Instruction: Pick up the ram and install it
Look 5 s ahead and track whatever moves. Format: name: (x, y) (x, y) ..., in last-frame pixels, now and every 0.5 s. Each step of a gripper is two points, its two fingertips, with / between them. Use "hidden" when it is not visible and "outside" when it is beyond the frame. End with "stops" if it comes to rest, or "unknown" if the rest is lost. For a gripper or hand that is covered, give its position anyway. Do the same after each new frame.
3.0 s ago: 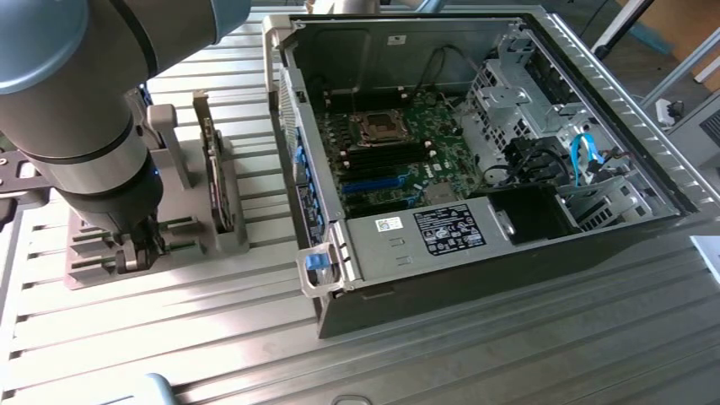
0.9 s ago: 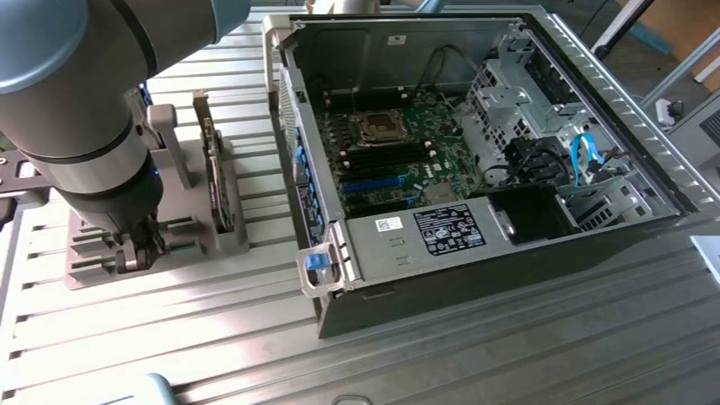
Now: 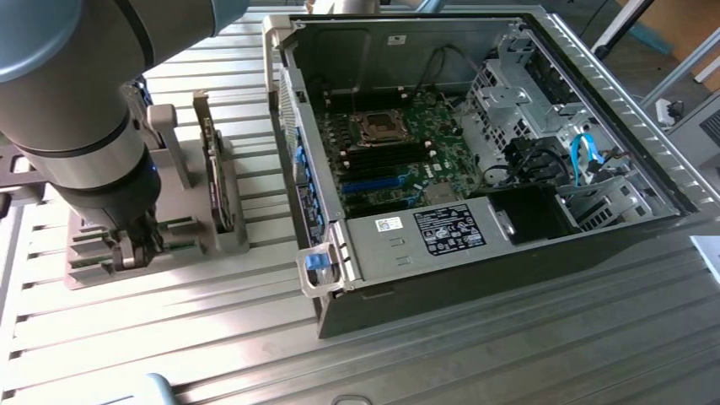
green RAM stick: (133, 255) (132, 254) (131, 252) (129, 251) (128, 250) (126, 248) (123, 245) (120, 242) (118, 240) (116, 237) (114, 235)
gripper: (152, 247)/(152, 248) (151, 245)/(151, 247) (150, 244)/(150, 245) (149, 242)/(149, 244) (148, 241)/(148, 242) (147, 238)/(147, 240) (145, 236)/(145, 237) (143, 233)/(143, 234) (141, 230)/(141, 232) stops

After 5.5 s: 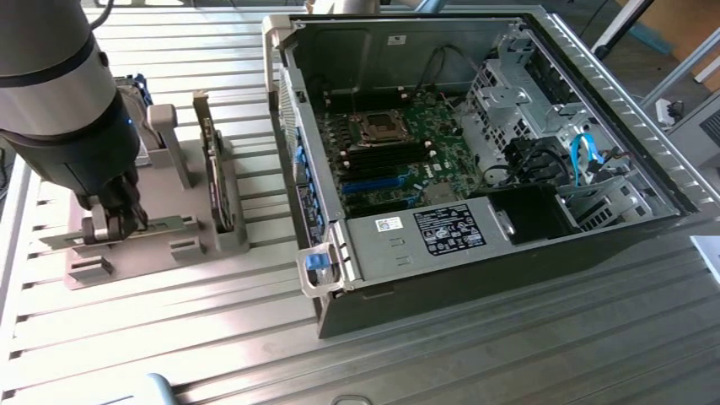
green RAM stick: (112, 233) (108, 229) (105, 226) (102, 222) (99, 218) (94, 214) (88, 208) (81, 202) (74, 195) (67, 188) (62, 181)
gripper: (136, 223)/(136, 225) (133, 220)/(133, 221) (130, 215)/(130, 217) (128, 211)/(127, 213) (124, 206)/(124, 208) (121, 201)/(121, 203) (116, 195)/(116, 196) (111, 187)/(111, 189) (106, 180)/(106, 182) (101, 173)/(101, 175) (96, 166)/(96, 168)

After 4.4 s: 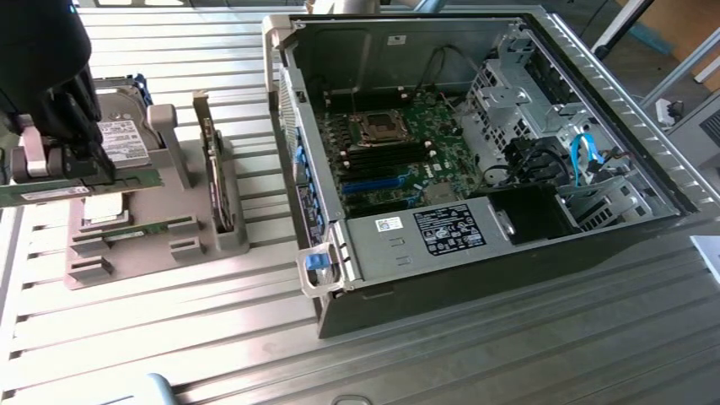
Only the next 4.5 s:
green RAM stick: (69, 189) (63, 183) (59, 179) (59, 178) (64, 177) (76, 174) (91, 172) (105, 170) (120, 167) (135, 165)
gripper: (102, 174)/(102, 176) (97, 167)/(97, 169) (94, 163)/(94, 165) (94, 163)/(94, 164) (100, 162)/(100, 163) (110, 160)/(110, 162) (123, 158)/(123, 160) (138, 156)/(138, 158) (152, 154)/(152, 156) (167, 152)/(167, 154)

